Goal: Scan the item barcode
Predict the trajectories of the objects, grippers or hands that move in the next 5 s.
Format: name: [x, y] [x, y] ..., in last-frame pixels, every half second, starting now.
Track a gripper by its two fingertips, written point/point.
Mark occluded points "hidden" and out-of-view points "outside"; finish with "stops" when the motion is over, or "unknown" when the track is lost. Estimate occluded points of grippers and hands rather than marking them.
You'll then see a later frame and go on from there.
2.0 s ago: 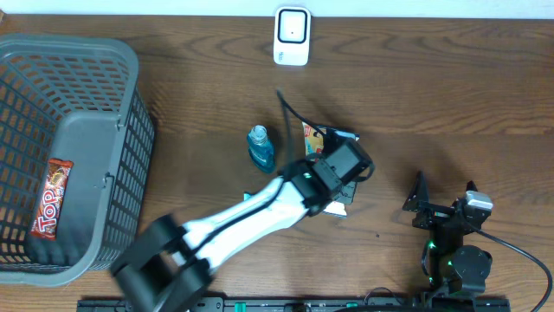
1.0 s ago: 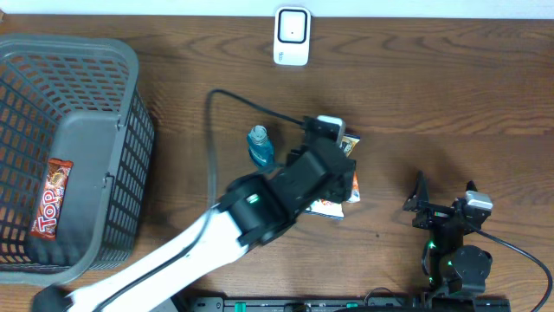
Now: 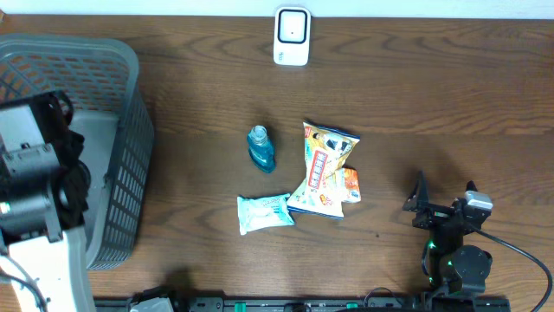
grey plastic basket: [73, 158] [73, 158] [73, 158] [73, 158] [72, 158] [73, 158] [82, 154] stops
red TOP candy bar: hidden hidden [52, 198] [52, 198] [52, 198] [52, 198] hidden hidden [23, 110] [156, 61] [345, 83]
robot's left gripper: [17, 180]/[42, 136] [37, 188]/[57, 153] [43, 187]/[61, 153] [53, 195]/[66, 161] [51, 199]/[60, 166] [57, 196]/[57, 194] [99, 164]/[100, 163] [78, 133]/[79, 132] [54, 100]/[56, 99] [177, 89]/[178, 90] [344, 107]/[345, 108]

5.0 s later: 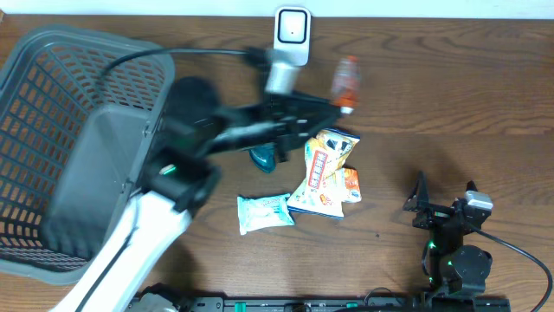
grey plastic basket: [85, 153] [85, 153] [85, 153] [85, 153] [85, 153] [85, 153] [85, 153] [76, 147] [72, 144] stops
red TOP candy bar: [345, 83] [387, 119] [373, 146] [367, 168] stops
robot's left gripper: [344, 107]/[345, 108] [387, 130]/[388, 131] [376, 150]/[378, 151] [364, 143]/[375, 148] [342, 117]/[355, 123] [232, 77]/[234, 77] [196, 114]/[198, 114] [154, 124]/[155, 123] [175, 109]/[177, 108] [88, 28]/[112, 19] [28, 59]/[76, 39]

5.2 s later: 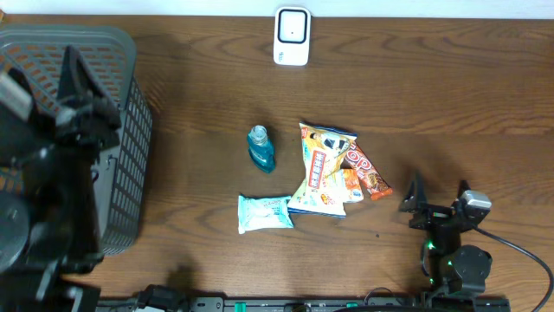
small orange tissue pack: [350, 185] [350, 185] [350, 185] [350, 185] [350, 185] [350, 185] hidden hidden hidden [355, 191] [334, 200]
robot's left gripper: [21, 71]/[72, 53] outside/[53, 142] outside/[6, 279] outside outside/[11, 303] outside outside stops
robot's right gripper: [413, 173]/[456, 180] [356, 213]/[372, 197] [355, 223]/[363, 202] [373, 209]/[394, 206] [399, 177]/[440, 188] [350, 186]/[397, 181] [324, 184]/[365, 170] [331, 186]/[362, 174] [350, 187]/[350, 187] [347, 182]/[348, 182] [318, 193]/[318, 193]

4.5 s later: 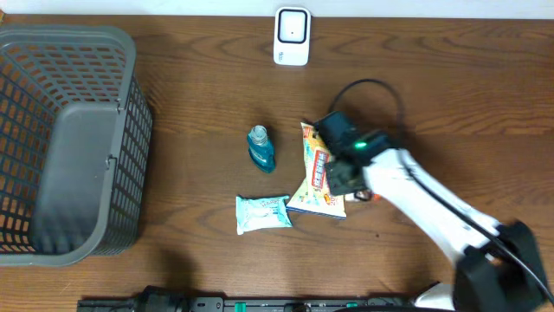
small orange tissue pack: [355, 191] [334, 200] [313, 210] [313, 176] [312, 143] [312, 130] [312, 131] [315, 128] [324, 131] stops
robot's right gripper: [347, 182]/[348, 182] [318, 193]/[318, 193] [314, 199]/[315, 199] [313, 174]/[313, 175] [308, 128]/[308, 128] [310, 126]/[310, 126] [310, 127]/[310, 127] [318, 123]/[318, 124] [326, 135]/[326, 135] [326, 135]/[326, 135] [324, 125]/[324, 125]

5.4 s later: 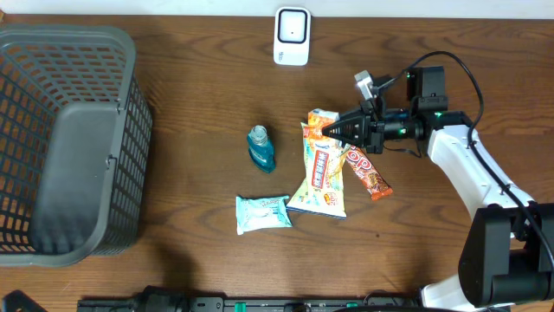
small orange tissue pack: [323, 127] [299, 113] [290, 106] [290, 114] [283, 114] [300, 133] [303, 101] [305, 68] [292, 40] [294, 35] [384, 66]
robot's left gripper: outside/[12, 291] outside outside outside/[5, 248] outside/[5, 247] outside/[5, 247] outside/[5, 247] outside/[15, 238] outside/[16, 238] outside/[18, 236] outside/[34, 221]
robot's right gripper: [322, 129]/[322, 129] [296, 116]/[296, 116] [290, 115]/[290, 115] [290, 125]/[290, 124] [284, 120]/[284, 120] [300, 133]/[300, 133] [304, 118]/[304, 118] [301, 63]/[302, 63] [288, 21]/[289, 21] [296, 29]/[296, 29] [383, 53]/[383, 53]

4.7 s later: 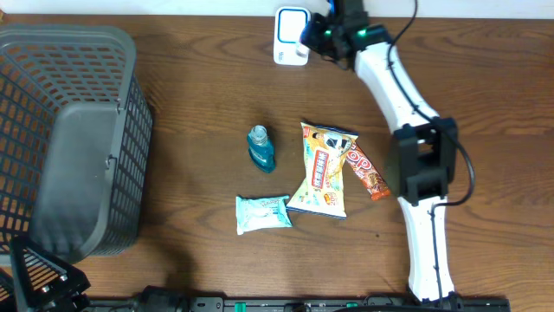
small orange tissue pack: [305, 42] [437, 82] [535, 125] hidden hidden [528, 150] stops
robot's left gripper: outside/[18, 236] [14, 231]/[43, 213] [23, 230]/[52, 211] [37, 231]/[68, 208] [50, 224]/[83, 205] [79, 211]/[121, 204] [110, 203]/[151, 194] [125, 222]/[165, 211] [125, 221]/[164, 210] [131, 203]/[172, 201] [151, 200]/[192, 202]
robot's right gripper: [311, 38]/[312, 38] [447, 70]/[447, 70] outside outside outside outside [492, 68]/[529, 107] [377, 115]/[423, 127] [308, 142]/[349, 140] [291, 157]/[330, 148] [306, 175]/[322, 171]

